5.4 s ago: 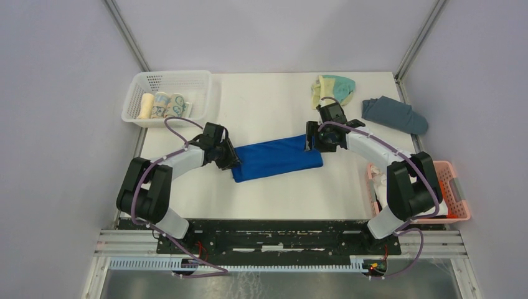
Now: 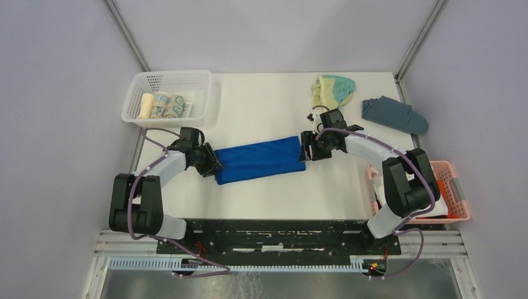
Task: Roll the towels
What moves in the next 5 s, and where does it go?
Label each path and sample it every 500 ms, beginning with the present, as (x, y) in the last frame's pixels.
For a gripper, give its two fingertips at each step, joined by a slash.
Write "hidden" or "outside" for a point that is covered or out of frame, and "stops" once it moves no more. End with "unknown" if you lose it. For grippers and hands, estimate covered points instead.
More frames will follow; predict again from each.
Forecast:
robot's left gripper: (218, 172)/(224, 167) (224, 168)/(228, 165) (220, 170)/(225, 167) (226, 165)/(228, 163) (223, 168)/(226, 166) (233, 149)/(233, 149) (220, 156)/(220, 156) (219, 162)/(219, 162) stops
robot's right gripper: (299, 160)/(311, 159) (299, 160)/(311, 159) (299, 160)/(311, 158) (299, 159)/(311, 158) (299, 158)/(310, 157) (300, 156)/(312, 154) (299, 156)/(312, 154) (293, 164)/(305, 162) (291, 165)/(302, 157) (292, 169)/(299, 162) (295, 166)/(297, 163)

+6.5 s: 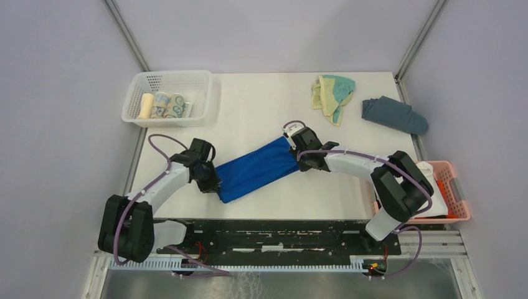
blue towel: (257, 169) (259, 168) (260, 166) (261, 165) (262, 163) (263, 162) (264, 160) (265, 159) (266, 157) stops
robot's left gripper: (220, 190)/(220, 190) (208, 188)/(221, 181) (207, 179)/(214, 174) (210, 167)/(210, 167) (206, 164)/(206, 164) (198, 161)/(208, 156) (212, 169)/(219, 166) (219, 160)/(225, 158) (239, 118)/(252, 116) (240, 145)/(254, 143) (253, 135)/(262, 135)
robot's right gripper: (301, 164)/(302, 164) (299, 170)/(308, 164) (292, 157)/(301, 152) (291, 157)/(301, 152) (294, 160)/(302, 156) (292, 156)/(299, 153) (278, 145)/(280, 145) (298, 151)/(301, 151) (298, 176)/(305, 175) (306, 168)/(315, 165) (306, 181)/(310, 180)

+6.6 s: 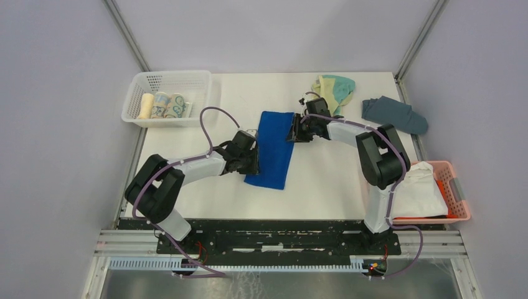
robot's left gripper: (255, 171)/(260, 171) (243, 166)/(253, 165) (221, 161)/(238, 154) (221, 181)/(235, 171) (228, 180)/(239, 169) (234, 181)/(243, 171) (234, 176)/(237, 172) (229, 176)/(230, 175) (226, 172)/(232, 168) (215, 181)/(227, 171) (223, 185)/(234, 176)
robot's right gripper: (286, 140)/(291, 140) (274, 162)/(282, 157) (260, 185)/(268, 174) (255, 195)/(261, 183) (258, 186)/(258, 186) (258, 183)/(258, 183) (261, 186)/(261, 186) (261, 186)/(261, 186) (263, 188)/(263, 188) (264, 182)/(264, 182) (264, 182)/(264, 182)

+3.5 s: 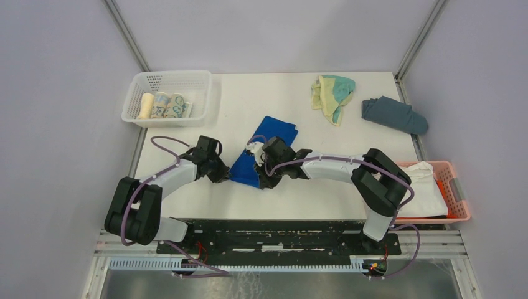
robot's left gripper: (229, 176)/(230, 175) (226, 172)/(232, 168) (215, 180)/(227, 170) (223, 185)/(234, 176) (231, 177)/(241, 169) (233, 174)/(243, 166) (234, 171)/(244, 164) (238, 167)/(246, 160) stops
robot's right gripper: (261, 186)/(261, 186) (263, 188)/(263, 188) (264, 182)/(264, 182) (264, 182)/(264, 182) (263, 181)/(265, 181) (263, 171)/(269, 167) (259, 172)/(264, 168) (265, 172)/(268, 170) (259, 175)/(265, 167) stops

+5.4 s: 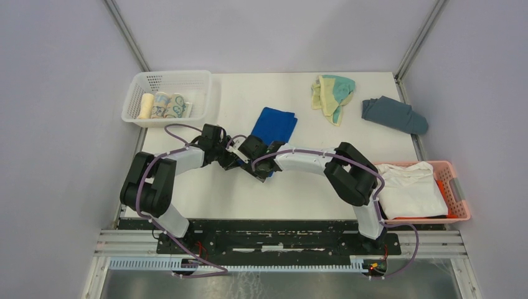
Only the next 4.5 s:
blue towel: (267, 144) (266, 144) (256, 162) (257, 160) stops
robot's left gripper: (240, 165)/(246, 159) (238, 166)/(244, 162) (222, 182)/(233, 175) (224, 184)/(236, 177) (216, 176)/(230, 166) (230, 182)/(240, 171) (235, 181)/(240, 176) stops
robot's right gripper: (261, 176)/(266, 168) (263, 172)/(263, 172) (253, 189)/(253, 189) (259, 185)/(259, 185) (260, 184)/(260, 184) (260, 185)/(260, 185) (259, 186)/(259, 186) (262, 184)/(267, 180) (253, 187)/(260, 177) (257, 195)/(263, 184)

